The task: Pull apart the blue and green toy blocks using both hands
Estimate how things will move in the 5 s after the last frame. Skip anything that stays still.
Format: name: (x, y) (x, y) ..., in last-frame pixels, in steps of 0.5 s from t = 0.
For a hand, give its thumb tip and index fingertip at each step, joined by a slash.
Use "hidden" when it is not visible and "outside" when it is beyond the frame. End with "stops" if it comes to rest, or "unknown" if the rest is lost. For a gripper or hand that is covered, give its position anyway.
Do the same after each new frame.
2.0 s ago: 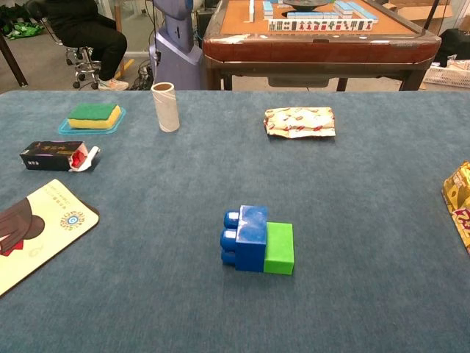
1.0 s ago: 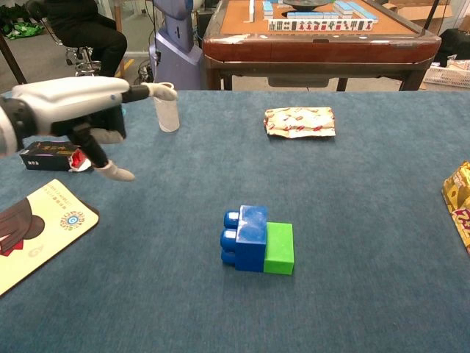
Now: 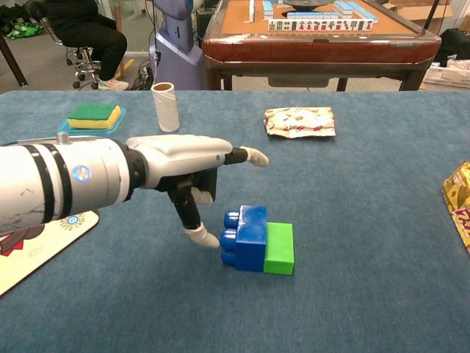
blue toy block: (245, 238) (245, 238) (245, 237) (244, 234) (243, 233) (242, 234) (241, 226) (237, 193) (232, 162) (240, 129) (249, 113)
green toy block: (274, 248) (274, 248) (272, 249) (268, 251) (266, 252) (265, 253) (266, 243) (268, 206) (265, 169) (272, 129) (282, 107)
left robot hand: (218, 245)/(267, 163) (239, 254)/(283, 174) (238, 252)/(277, 179) (232, 247)/(268, 188) (231, 248)/(261, 203) (230, 252)/(254, 208) (231, 245)/(251, 198) (230, 213)/(245, 163) (231, 180)/(232, 133) (242, 142)/(229, 104) (253, 122)/(233, 91)
right robot hand: outside outside outside outside outside outside outside outside outside (449, 93)/(419, 51) (400, 79)/(359, 41)

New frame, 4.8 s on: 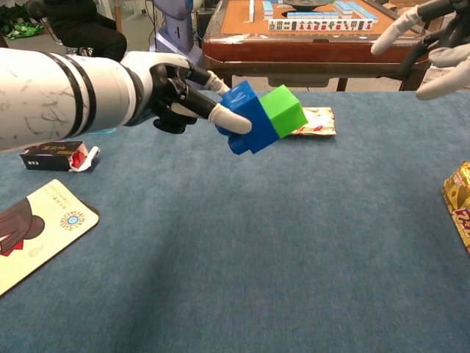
blue toy block: (247, 118) (254, 105) (257, 96) (258, 94) (258, 97) (258, 98) (256, 100) (252, 102) (250, 107) (242, 128) (241, 200)
green toy block: (279, 114) (285, 97) (288, 87) (288, 85) (289, 89) (289, 90) (286, 92) (285, 93) (298, 89) (326, 97) (307, 149)
left robot hand: (250, 128)/(231, 96) (258, 114)/(235, 84) (262, 105)/(236, 76) (262, 104)/(237, 75) (263, 107)/(238, 78) (263, 108)/(239, 78) (261, 110)/(236, 80) (257, 113)/(233, 83) (255, 116)/(232, 87) (246, 139)/(226, 107) (239, 154)/(216, 101)
right robot hand: (418, 95)/(373, 51) (373, 54)/(337, 26) (349, 53)/(317, 25) (333, 75)/(304, 44) (315, 88)/(292, 56) (304, 95)/(287, 62) (300, 99)/(288, 69) (300, 100)/(292, 74) (316, 96)/(308, 69) (344, 106)/(334, 76) (349, 121)/(334, 67)

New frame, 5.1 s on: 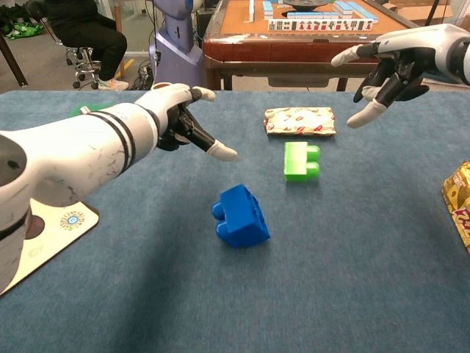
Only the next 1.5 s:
blue toy block: (241, 217) (208, 219) stops
green toy block: (300, 161) (284, 169) stops
left robot hand: (237, 156)/(214, 98) (195, 139)/(179, 69) (91, 110)/(85, 26) outside
right robot hand: (348, 124)/(333, 63) (394, 115)/(370, 46) (452, 68)/(439, 31) outside

